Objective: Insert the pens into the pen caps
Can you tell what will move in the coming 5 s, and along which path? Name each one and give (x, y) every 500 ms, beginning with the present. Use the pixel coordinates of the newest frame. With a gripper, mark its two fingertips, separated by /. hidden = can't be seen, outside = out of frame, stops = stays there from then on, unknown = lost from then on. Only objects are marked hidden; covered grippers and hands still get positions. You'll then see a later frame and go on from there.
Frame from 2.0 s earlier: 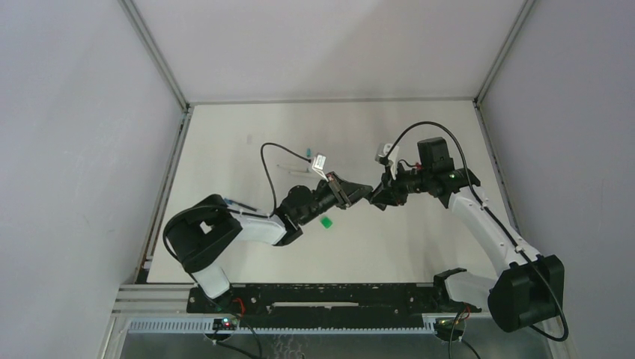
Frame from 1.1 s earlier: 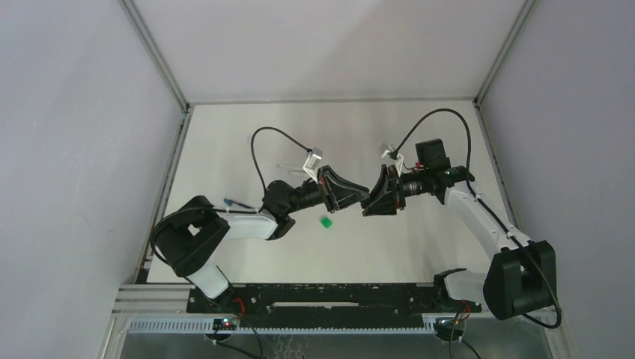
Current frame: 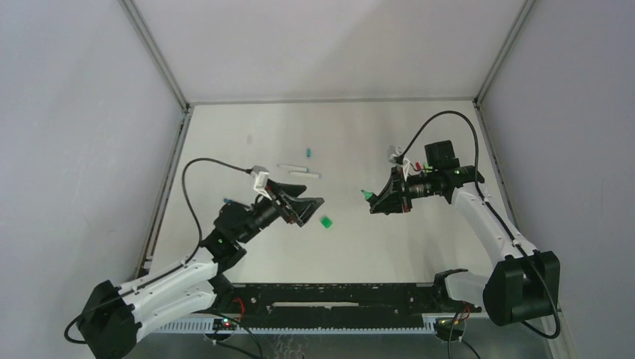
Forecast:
green highlighter cap: (326, 222) (326, 222) (326, 222) (327, 222) (328, 222) (326, 223) (311, 224) (305, 225) (304, 226) (311, 214) (334, 180)
robot's left gripper: (305, 186)/(321, 197) (305, 219)/(318, 212) (312, 222)/(325, 213) (319, 223)/(332, 215) (325, 223)/(332, 219) (325, 223)/(331, 220) (304, 224)/(310, 222) (300, 226)/(309, 223) (302, 226)/(309, 224) (307, 216)/(313, 213) (334, 172)/(337, 172)

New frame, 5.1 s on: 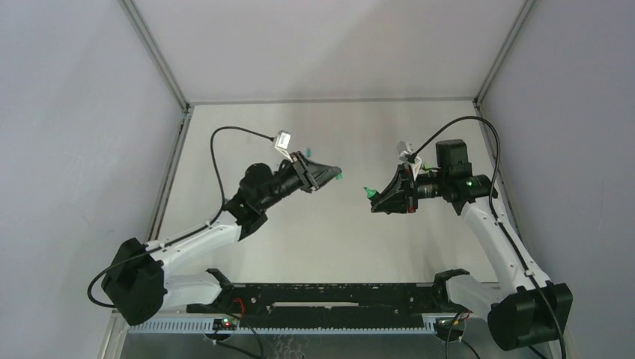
black highlighter with green tip: (377, 198) (372, 185) (368, 180) (364, 177) (361, 174) (360, 175) (359, 176) (359, 175) (359, 174) (362, 171) (367, 174)
green highlighter cap: (337, 175) (338, 159) (339, 157) (339, 155) (340, 157) (341, 158) (341, 158) (344, 159) (350, 162) (353, 159) (360, 163)
robot's left gripper: (335, 168)/(338, 168) (336, 153)/(334, 158) (341, 146)/(343, 146) (332, 149)/(335, 147) (337, 153)/(341, 151) (336, 153)/(340, 151) (337, 154)/(341, 152) (339, 155)/(343, 152) (346, 158)/(349, 156) (349, 156)/(353, 153) (356, 159)/(361, 156)
robot's right gripper: (372, 207)/(371, 205) (365, 193)/(365, 191) (368, 177)/(369, 175) (363, 183)/(364, 181) (356, 182)/(357, 179) (355, 184)/(357, 182) (355, 185)/(357, 182) (356, 183)/(357, 181) (356, 182)/(358, 180) (357, 178)/(359, 176) (361, 182)/(362, 180)

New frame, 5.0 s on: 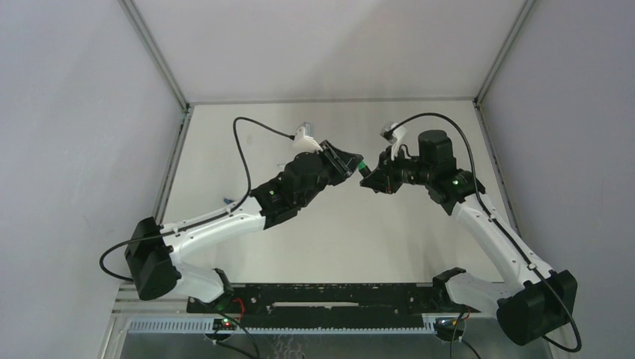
black highlighter with green tip: (367, 175) (369, 176) (371, 177) (372, 184) (375, 196) (375, 199) (375, 199) (376, 199) (379, 199) stops
green highlighter cap: (360, 164) hidden (362, 164) (363, 172) (365, 187) (365, 191) (366, 191) (369, 189) (374, 185) stops
robot's left gripper: (356, 160)/(361, 157) (358, 163)/(367, 159) (353, 166)/(366, 162) (319, 172)/(335, 184) (331, 170)/(342, 195) (362, 180)/(364, 195) (368, 185)/(369, 190) (368, 181)/(370, 183) (376, 177)/(378, 179) (381, 183)/(382, 185) (383, 186)/(383, 189)
robot's right gripper: (361, 182)/(363, 181) (361, 182)/(362, 180) (363, 182)/(364, 180) (367, 191)/(367, 189) (369, 207)/(368, 204) (369, 209)/(368, 206) (369, 210)/(368, 207) (368, 204)/(368, 202) (370, 202)/(370, 200) (373, 203)/(373, 201) (374, 206)/(374, 204)

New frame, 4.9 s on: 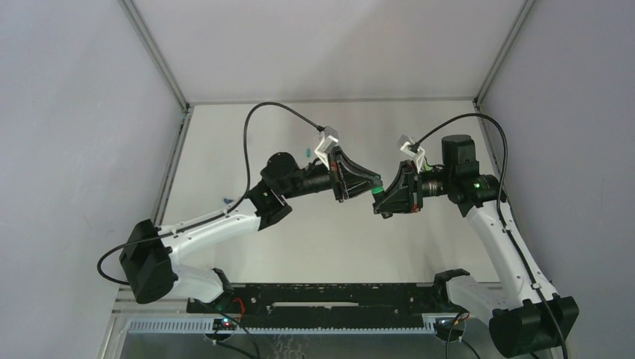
black highlighter with green tip: (381, 201) (382, 201) (385, 200) (385, 201) (386, 199) (384, 197) (383, 192) (392, 183) (402, 178) (405, 184) (407, 184)
green highlighter cap: (376, 185) (378, 185) (380, 184) (380, 183) (381, 181) (378, 182) (375, 181) (385, 172) (396, 167) (400, 173) (402, 173)
robot's left gripper: (382, 186)/(383, 188) (386, 187)/(388, 190) (386, 187)/(387, 189) (384, 186)/(385, 189) (390, 182)/(391, 185) (376, 197)/(380, 207) (332, 213)/(342, 234) (278, 187)/(304, 193) (269, 186)/(296, 187) (274, 186)/(297, 185) (278, 190)/(298, 186)
robot's right gripper: (374, 206)/(374, 204) (379, 204)/(380, 202) (377, 204)/(377, 202) (376, 203)/(376, 201) (379, 197)/(379, 194) (375, 202)/(375, 199) (376, 197)/(376, 194) (388, 186)/(390, 185) (400, 180)/(402, 179) (403, 186)/(412, 185) (402, 177)/(411, 173)

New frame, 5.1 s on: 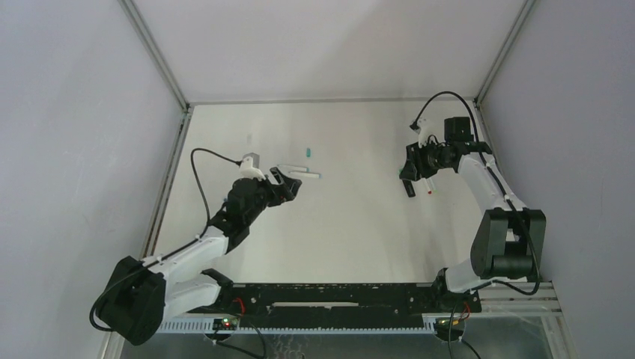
white pen with light blue tip: (306, 175) (306, 175) (306, 175) (306, 175) (306, 175) (305, 176) (301, 184) (290, 203) (301, 201) (318, 195) (335, 189)
robot's left gripper: (280, 186)/(299, 181) (286, 181)/(298, 176) (295, 176)/(308, 166) (298, 178)/(311, 169) (301, 176)/(312, 168) (304, 178)/(310, 174) (301, 192)/(305, 190) (290, 213)/(294, 212) (286, 213)/(294, 212) (288, 212)/(288, 212) (295, 205)/(295, 205)
robot's right gripper: (400, 176)/(409, 172) (396, 177)/(404, 172) (396, 177)/(404, 172) (396, 177)/(404, 172) (396, 177)/(404, 172) (396, 177)/(404, 172) (396, 177)/(404, 172) (396, 177)/(403, 172) (396, 176)/(403, 171) (395, 176)/(402, 170) (384, 185)/(389, 177)

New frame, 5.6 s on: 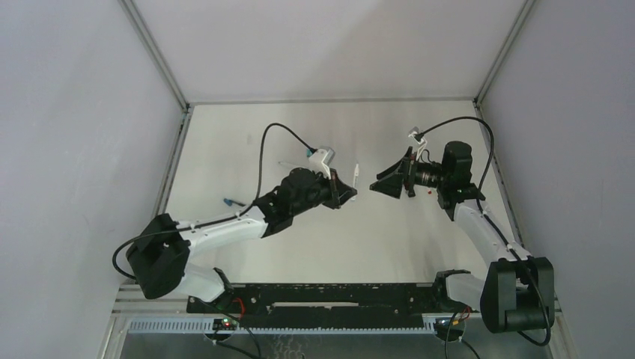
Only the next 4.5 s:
white pen with light blue tip: (355, 181) (365, 182) (372, 184) (374, 190) (375, 196) (376, 201) (374, 197) (371, 193) (369, 186) (368, 181)
robot's left gripper: (354, 190)/(354, 190) (369, 192)/(369, 192) (372, 189)/(372, 189) (347, 184)/(358, 190) (339, 174)/(354, 187) (360, 179)/(368, 188) (372, 182)/(375, 185) (375, 180)/(375, 181) (361, 168)/(361, 168) (359, 165)/(360, 165)
robot's right gripper: (371, 186)/(377, 177) (364, 181)/(368, 176) (363, 180)/(363, 179) (363, 189)/(363, 189) (366, 199)/(366, 199) (366, 201)/(366, 201) (366, 201)/(366, 201) (368, 204)/(366, 198) (363, 201)/(362, 193) (355, 196)/(355, 192)

